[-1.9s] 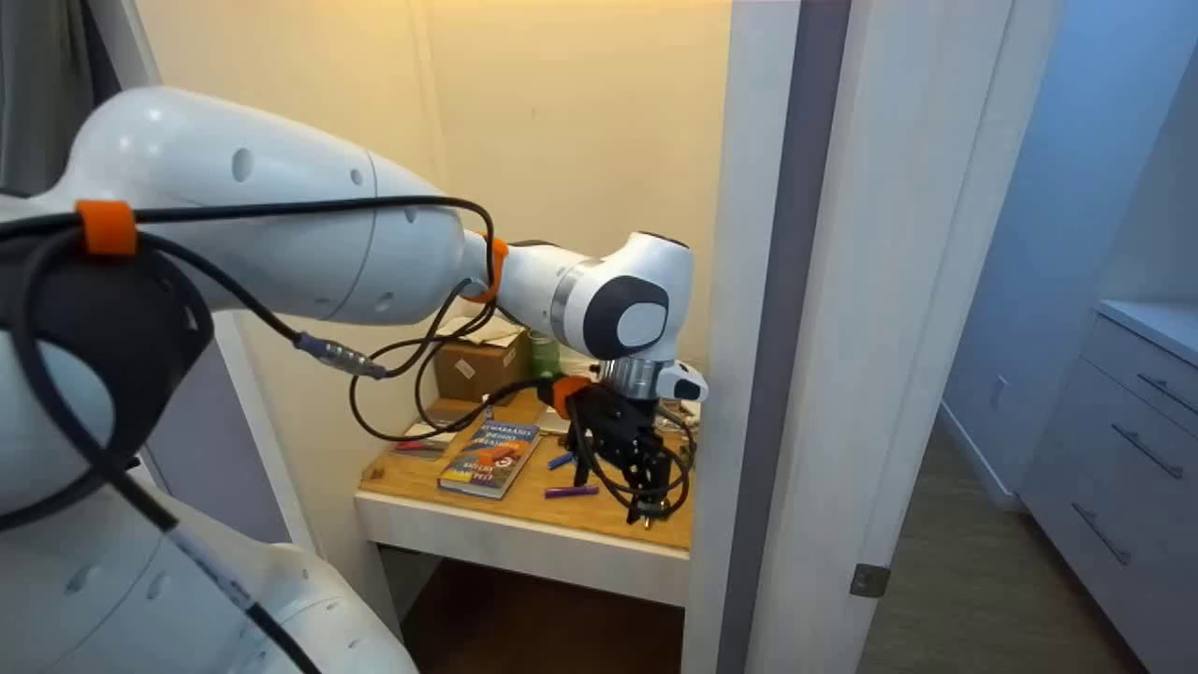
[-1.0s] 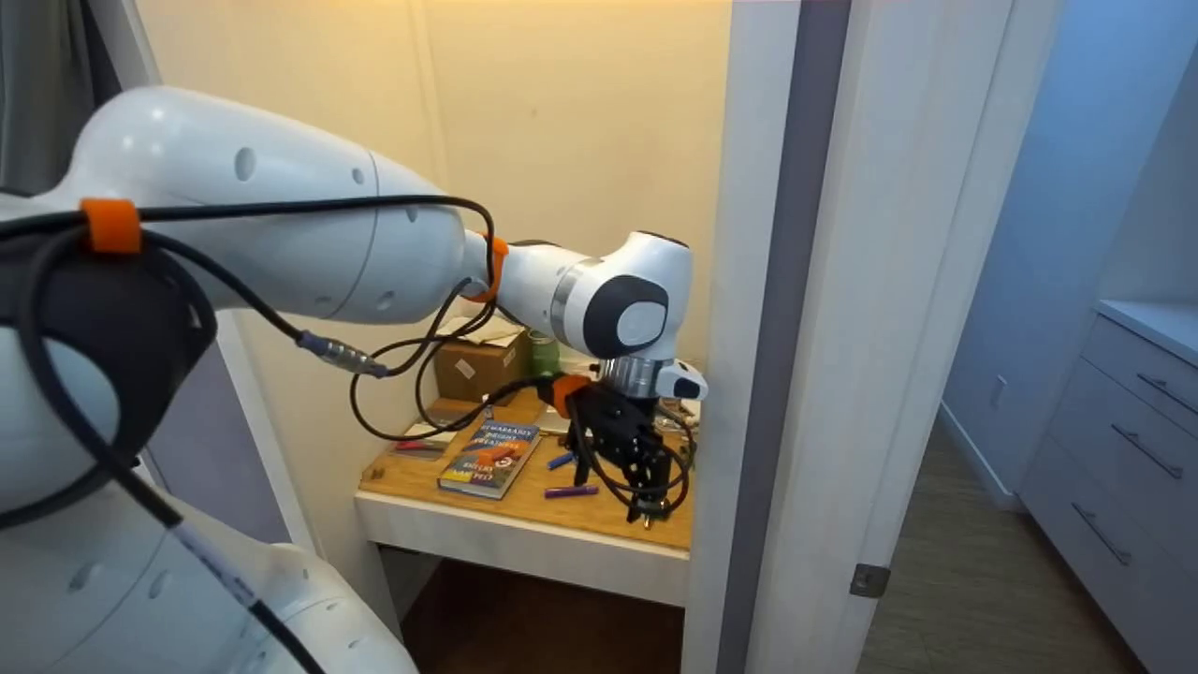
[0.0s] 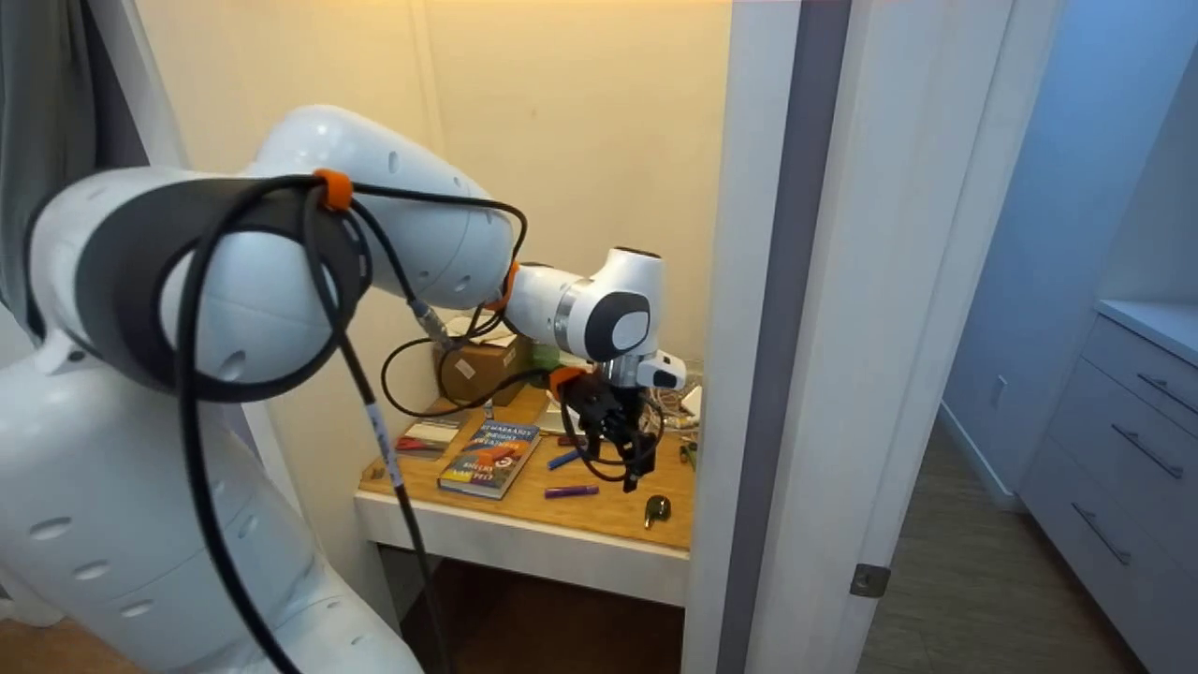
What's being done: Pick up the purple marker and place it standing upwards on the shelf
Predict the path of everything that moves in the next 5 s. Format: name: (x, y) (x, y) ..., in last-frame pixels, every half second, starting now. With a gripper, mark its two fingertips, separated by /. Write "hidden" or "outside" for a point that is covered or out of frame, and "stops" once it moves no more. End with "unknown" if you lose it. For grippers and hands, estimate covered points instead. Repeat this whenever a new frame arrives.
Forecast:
gripper: (631, 489)/(597, 461) (644, 485)/(614, 458) (646, 484)/(615, 457) (641, 471)/(613, 443) (627, 476)/(609, 444) (626, 482)/(612, 450) (627, 480)/(612, 449) (614, 480)/(602, 447) (606, 487)/(595, 454) stops

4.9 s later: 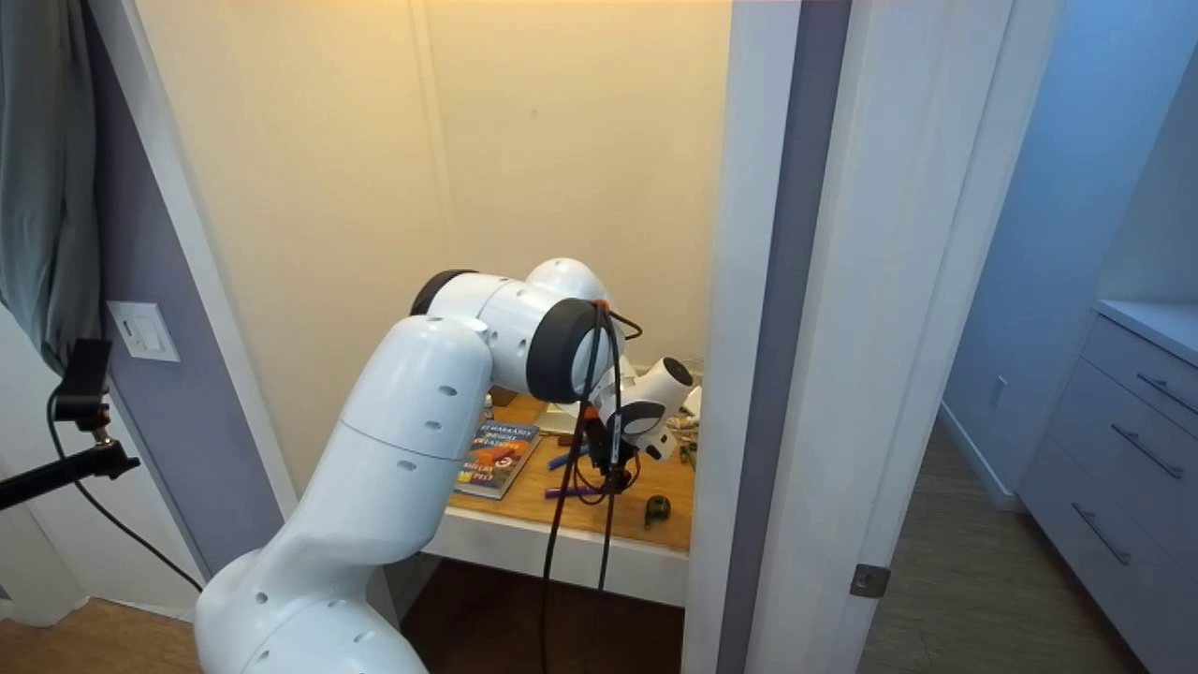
gripper: (601, 493)/(593, 459) (601, 493)/(593, 459) (598, 497)/(592, 463) (585, 498)/(582, 465) (582, 501)/(580, 469) (578, 499)/(577, 481) (580, 499)/(579, 482) (585, 495)/(585, 472) (586, 492)/(586, 486) (587, 490)/(587, 485) (594, 474)/(594, 468)

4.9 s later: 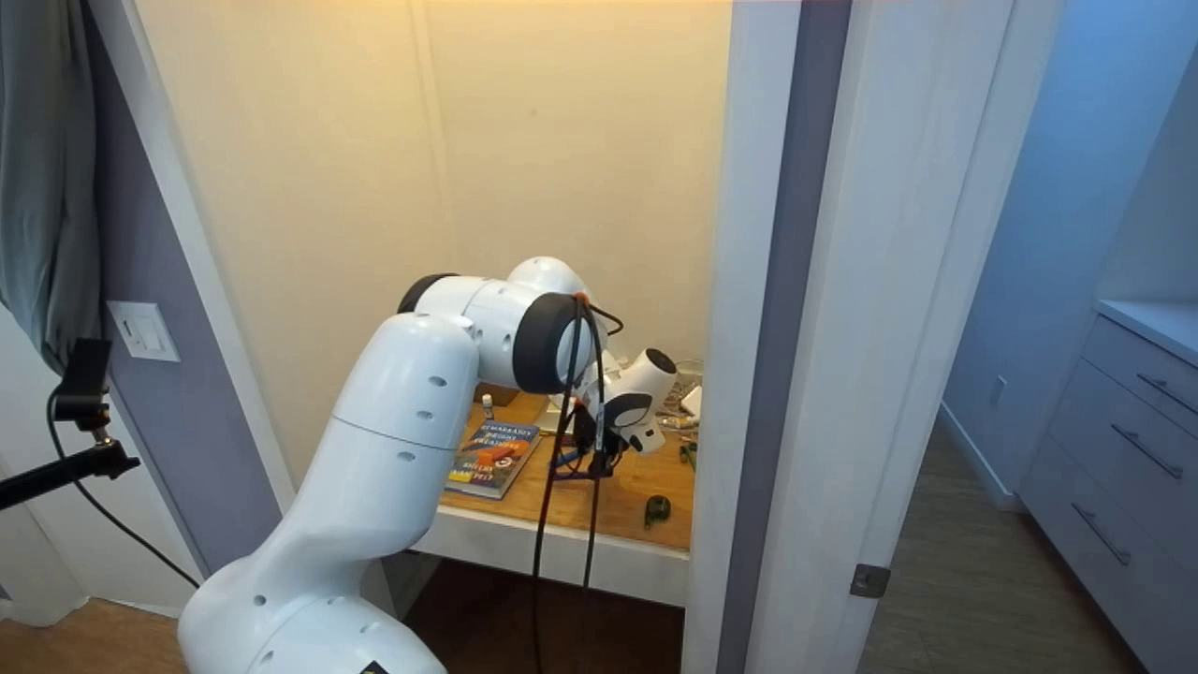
purple marker: (582, 476) (586, 471) (591, 467) (591, 462) (588, 457) (595, 458) (604, 461) (614, 462) (624, 464) (633, 465) (640, 467)
gripper: (592, 479)/(592, 473) (601, 469)/(601, 464) (604, 465)/(604, 459) (609, 460)/(609, 454) (599, 451)/(598, 445) (605, 451)/(604, 446) (617, 455)/(615, 449) (622, 454)/(621, 448) (632, 455)/(631, 450) (643, 457)/(643, 451) (648, 456)/(648, 450)

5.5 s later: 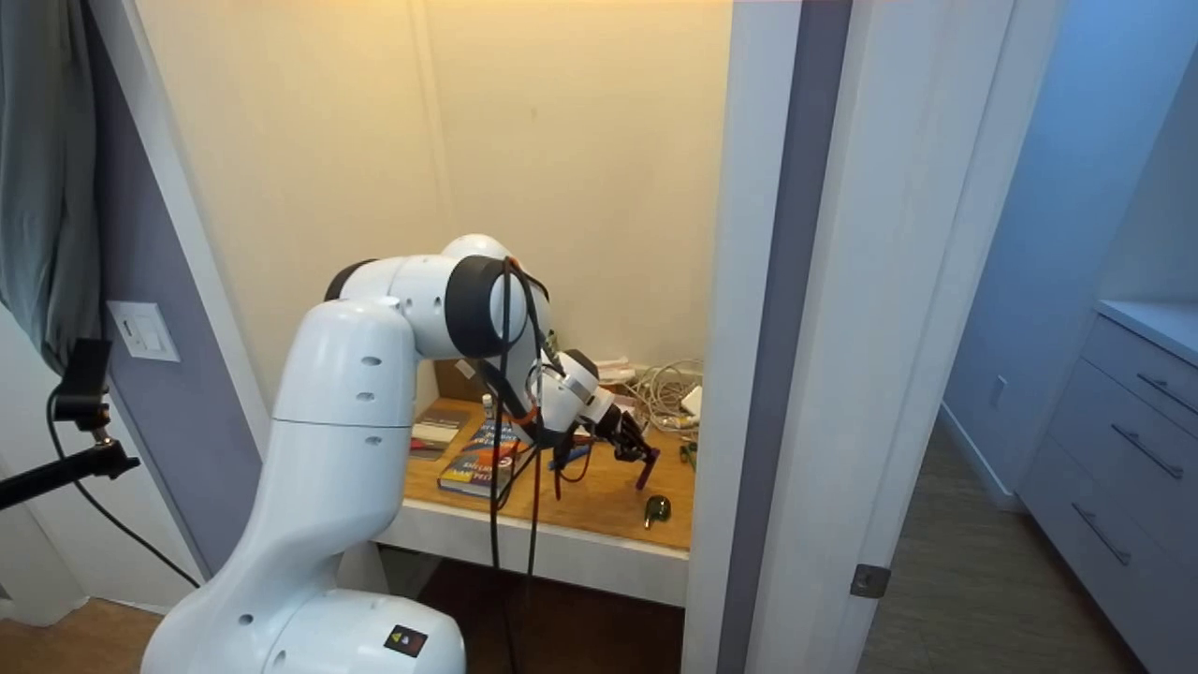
gripper: (651, 458)/(650, 453) (654, 460)/(654, 455) (654, 461)/(654, 456) (656, 461)/(656, 456) (659, 462)/(660, 456) (662, 462)/(662, 457) (663, 462)/(664, 456) (661, 470)/(662, 453) (658, 474)/(660, 447) (658, 467)/(660, 439) (666, 454)/(665, 427)

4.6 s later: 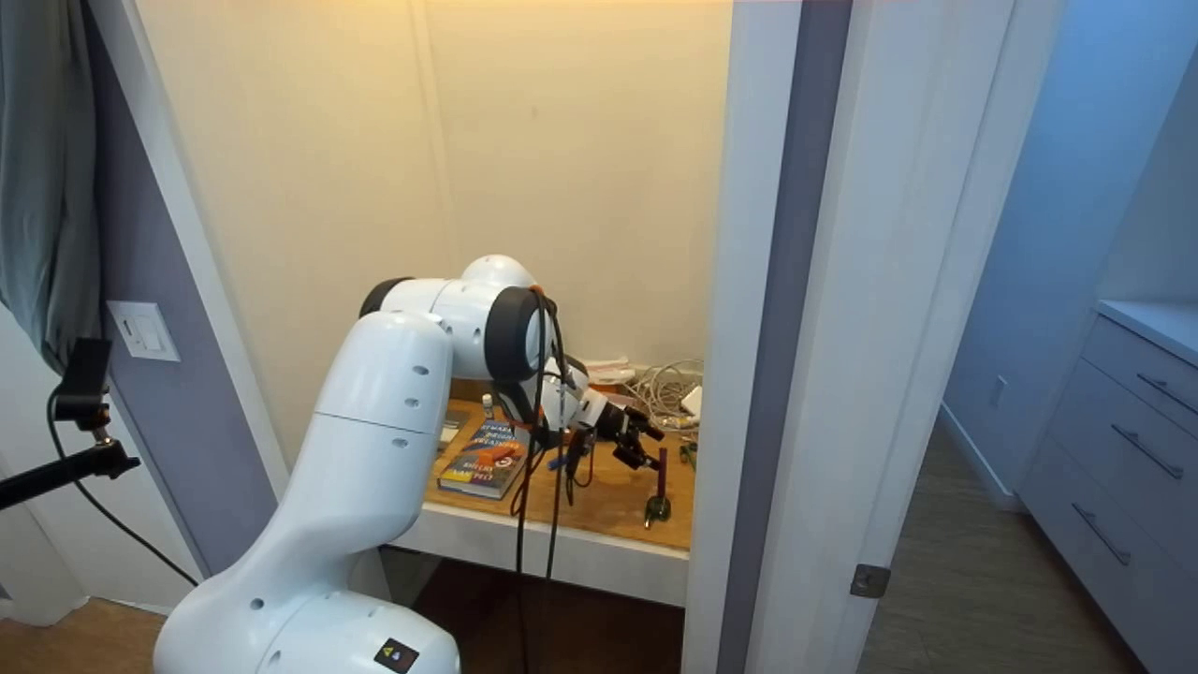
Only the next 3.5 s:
gripper: (659, 463)/(660, 436) (667, 452)/(666, 425) (664, 442)/(657, 419) (659, 438)/(643, 420) (647, 448)/(626, 433) (638, 453)/(612, 440) (626, 447)/(595, 435) (619, 448)/(587, 436)

